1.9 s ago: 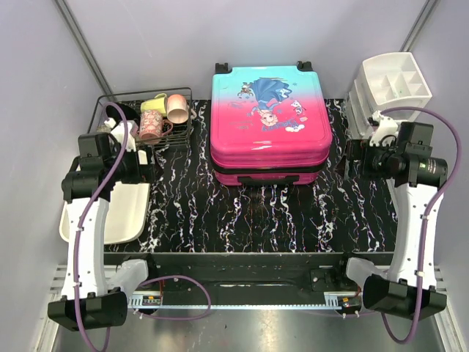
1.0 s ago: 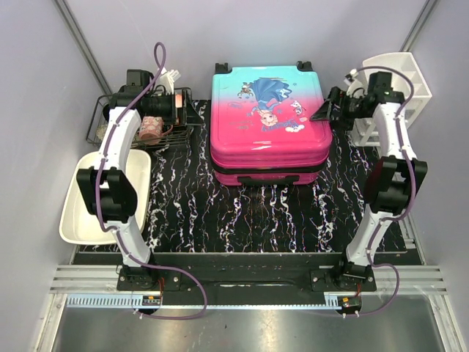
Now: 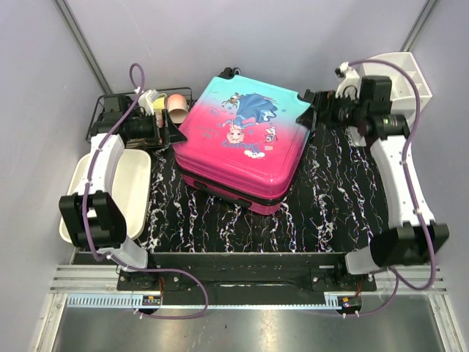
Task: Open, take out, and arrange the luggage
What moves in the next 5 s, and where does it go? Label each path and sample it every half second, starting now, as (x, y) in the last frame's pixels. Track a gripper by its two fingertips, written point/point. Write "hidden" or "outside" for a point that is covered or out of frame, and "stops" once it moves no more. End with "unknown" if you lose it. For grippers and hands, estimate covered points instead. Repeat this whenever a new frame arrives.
pink and teal suitcase: (244, 142) (244, 142) (244, 142) (244, 142) (245, 144) (253, 140) (264, 132) stops
robot's left gripper: (173, 139)/(187, 139) (171, 162)/(185, 168) (174, 163)/(187, 166) (175, 167)/(188, 169) (177, 171)/(190, 173) (188, 156)/(200, 155) (190, 129)/(202, 134) (232, 189)/(223, 214) (266, 211)/(257, 218) (285, 202)/(279, 207) (290, 205)/(284, 209)
robot's right gripper: (298, 121)/(317, 119) (314, 115)/(331, 118) (313, 137)/(329, 139) (315, 72)/(330, 74) (297, 94)/(308, 98) (317, 106)/(332, 109) (326, 108)/(345, 103) (323, 159)/(344, 158) (322, 171)/(342, 174) (320, 177)/(340, 181) (330, 172)/(347, 180)

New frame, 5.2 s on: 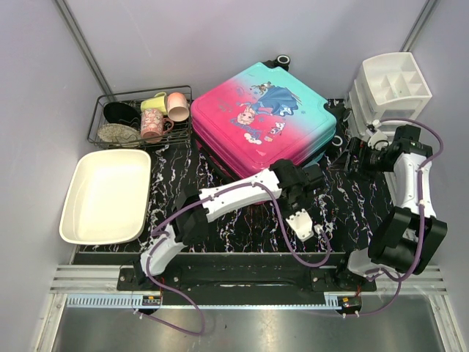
robot's left gripper: (285, 204)/(280, 207) (278, 193)/(272, 197) (275, 192)/(270, 195) (269, 196)/(269, 196) (248, 201)/(248, 201) (255, 173)/(250, 197) (187, 131)/(207, 143) (172, 147)/(193, 156) (175, 148)/(195, 156) stops
robot's right gripper: (329, 169)/(345, 177) (329, 168)/(344, 176) (329, 167)/(344, 175) (328, 167)/(343, 175) (329, 166)/(344, 173) (313, 181)/(324, 177) (288, 207)/(296, 199) (274, 198)/(280, 190) (276, 193)/(282, 187) (275, 193)/(282, 186) (276, 188)/(276, 188)

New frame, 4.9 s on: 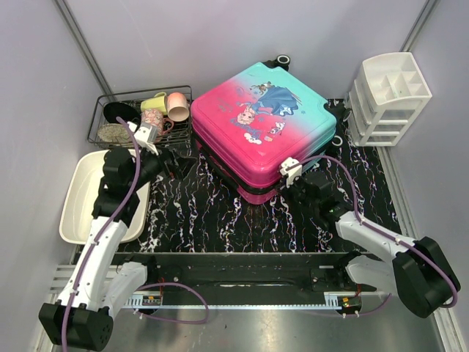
robot's left gripper: (176, 151)/(196, 158) (178, 153)/(197, 160) (188, 164)/(204, 173) (214, 196)/(218, 218) (247, 222)/(234, 237) (267, 212)/(255, 219) (274, 198)/(263, 204) (262, 202)/(262, 202) (246, 205)/(246, 205) (226, 193)/(226, 193) (212, 173)/(212, 173)
robot's right gripper: (277, 188)/(277, 188) (271, 194)/(271, 194) (269, 199)/(269, 199) (273, 196)/(273, 196) (277, 194)/(277, 194) (277, 193)/(277, 193) (278, 192)/(278, 192) (279, 192)/(279, 192) (279, 191)/(279, 191) (281, 191)/(281, 191) (290, 189)/(290, 189)

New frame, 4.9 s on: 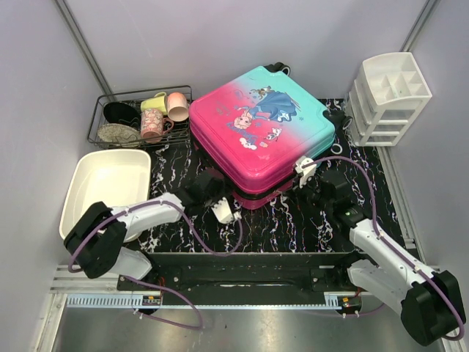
pink and teal suitcase: (262, 136) (261, 136) (261, 136) (261, 136) (265, 141) (268, 146) (259, 136) (259, 133) stops
robot's left gripper: (215, 177)/(215, 177) (200, 157)/(187, 174) (184, 90)/(199, 114) (189, 98)/(206, 100) (198, 124)/(207, 126) (197, 151)/(206, 155) (193, 152)/(204, 155) (200, 156)/(212, 157) (207, 182)/(216, 197) (236, 193)/(244, 201) (239, 179)/(246, 183)
robot's right gripper: (286, 190)/(286, 190) (301, 189)/(301, 189) (294, 177)/(312, 169) (298, 178)/(320, 177) (322, 177)/(328, 177) (330, 151)/(334, 151) (316, 119)/(332, 116) (304, 138)/(323, 123) (285, 181)/(297, 165) (293, 182)/(309, 169) (296, 179)/(313, 166)

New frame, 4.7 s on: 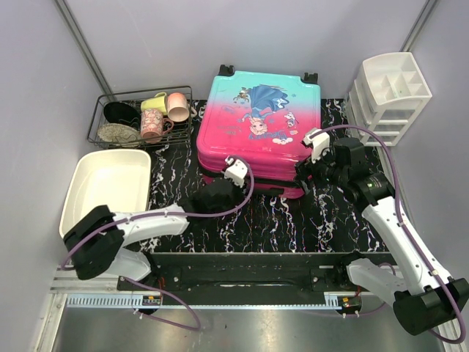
pink and teal suitcase: (259, 133) (261, 131) (262, 130) (262, 130) (262, 130) (262, 130) (262, 129) (273, 131) (298, 138) (303, 141) (303, 141)
robot's left gripper: (237, 181)/(245, 186) (243, 178)/(243, 178) (246, 168)/(246, 168) (242, 188)/(251, 195) (250, 181)/(254, 185) (257, 172)/(260, 177) (191, 127)/(211, 135) (209, 126)/(223, 128) (242, 168)/(252, 176) (209, 103)/(222, 93) (231, 113)/(240, 97)
robot's right gripper: (295, 180)/(312, 166) (295, 179)/(313, 166) (296, 182)/(313, 170) (292, 186)/(308, 173) (292, 186)/(308, 174) (291, 190)/(306, 179) (291, 192)/(303, 186) (324, 171)/(340, 170) (345, 162)/(368, 163) (342, 161)/(367, 168) (344, 167)/(369, 176)

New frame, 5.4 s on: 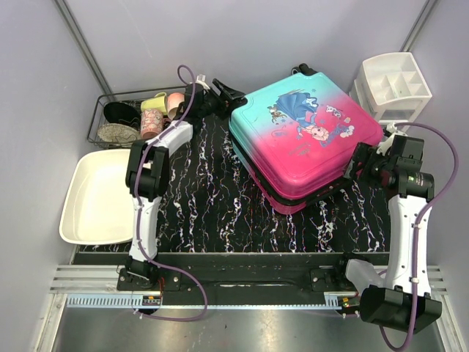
pink and teal suitcase: (303, 141) (287, 140) (273, 137) stops
robot's left gripper: (237, 106)/(243, 94) (222, 117)/(226, 108) (198, 134)/(206, 119) (187, 133)/(202, 134) (186, 131)/(201, 138) (187, 134)/(201, 140) (187, 136)/(202, 141) (189, 138)/(203, 141) (189, 140)/(203, 144) (189, 142)/(203, 146) (189, 145)/(203, 149)
robot's right gripper: (344, 171)/(369, 180) (332, 170)/(351, 178) (327, 142)/(343, 149) (341, 159)/(353, 152) (326, 171)/(332, 160) (320, 169)/(324, 158) (322, 160)/(322, 160) (324, 161)/(324, 161) (330, 171)/(335, 164) (326, 171)/(334, 158) (319, 165)/(321, 161)

